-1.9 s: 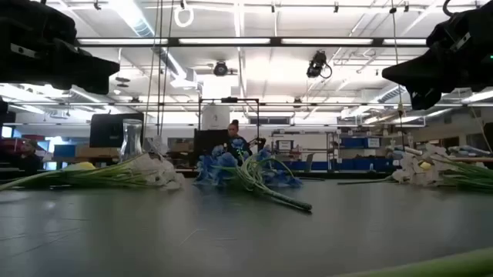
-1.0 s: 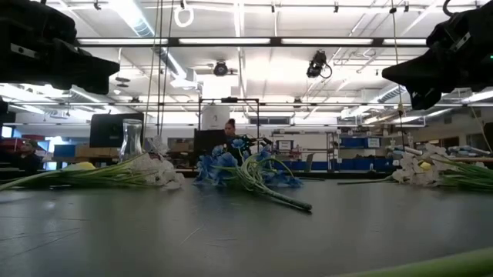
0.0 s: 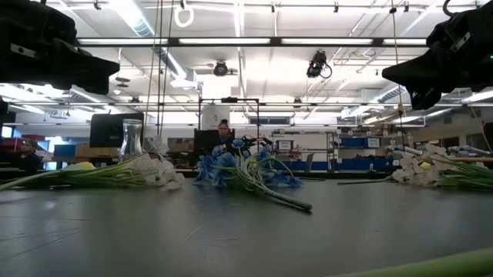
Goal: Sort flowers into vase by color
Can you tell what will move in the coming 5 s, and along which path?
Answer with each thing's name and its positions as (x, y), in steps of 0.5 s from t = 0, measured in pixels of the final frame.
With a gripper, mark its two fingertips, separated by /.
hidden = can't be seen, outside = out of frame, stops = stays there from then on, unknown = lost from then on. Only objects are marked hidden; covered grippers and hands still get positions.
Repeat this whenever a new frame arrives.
left gripper: (119, 65)/(119, 69) (121, 61)/(120, 65) (134, 69)/(133, 73) (135, 71)/(134, 75) (133, 75)/(133, 79) (134, 80)/(134, 84) (142, 22)/(142, 26) outside outside outside outside
right gripper: (382, 72)/(383, 75) (382, 72)/(383, 75) (382, 72)/(383, 75) (383, 63)/(384, 67) (390, 22)/(390, 26) (378, 58)/(378, 62) (361, 26)/(361, 29) (333, 3)/(334, 4) (352, 40)/(359, 42) (384, 89)/(398, 93) (431, 132)/(457, 138)

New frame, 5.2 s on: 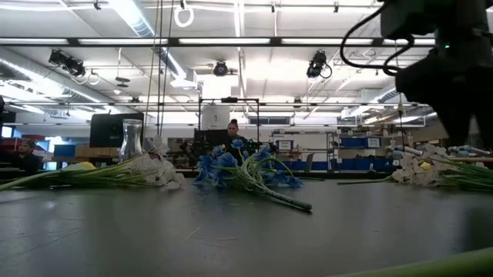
white flower bunch: (442, 168) (442, 168) (442, 168) (436, 168) (414, 143) (354, 103) (306, 56) (282, 19) (230, 15) (202, 12) (180, 10)
right gripper: (458, 146)/(491, 152) (471, 158)/(491, 163) (487, 192)/(491, 196) (490, 192)/(491, 195) (444, 163)/(451, 165) (366, 109)/(372, 112) (306, 58)/(312, 62) (278, 17)/(280, 22) outside outside outside

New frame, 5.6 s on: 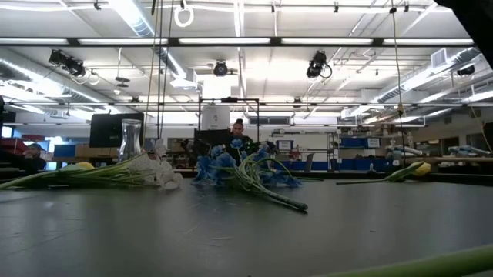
white flower bunch: (153, 7) (153, 11) (152, 12) (149, 8) (149, 8) (144, 10) (138, 12) (135, 13) (137, 15) (148, 18) (154, 17)

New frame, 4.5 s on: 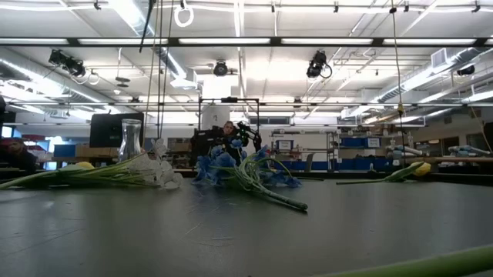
white flower bunch: (148, 18) (154, 17) (154, 32) (131, 32) (133, 52) (135, 73) (136, 86) (136, 90) (136, 93) stops
left gripper: outside outside (148, 27)/(153, 25) (128, 37)/(133, 35) (129, 57)/(134, 55) (130, 78)/(136, 75) (130, 92)/(138, 89) (129, 97)/(143, 93) (129, 101)/(148, 96) (123, 91)/(144, 85) (121, 70)/(139, 55)

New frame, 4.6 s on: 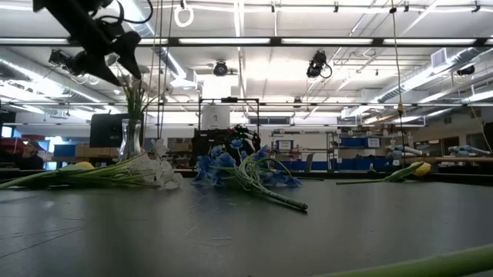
left gripper: (121, 86)/(142, 79) (121, 65)/(139, 49) (153, 29)/(158, 3) outside outside outside outside outside (225, 8)/(223, 0) (221, 20)/(221, 0) (220, 25)/(221, 1)
right gripper: outside outside outside outside outside outside outside (330, 108)/(338, 108) (364, 139)/(371, 139) (379, 162)/(388, 162) (384, 176)/(401, 177)

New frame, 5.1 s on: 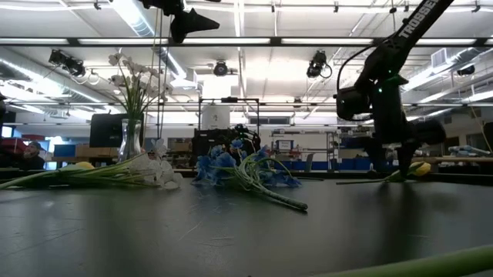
yellow tulip: (401, 174) (400, 175) (377, 149) (312, 72) (276, 43) (250, 33) (239, 28) (235, 30) (220, 30) (202, 22) (187, 9)
right gripper: (384, 178)/(404, 180) (393, 182)/(398, 182) (371, 155)/(374, 155) (307, 75)/(309, 77) outside outside outside outside outside outside outside

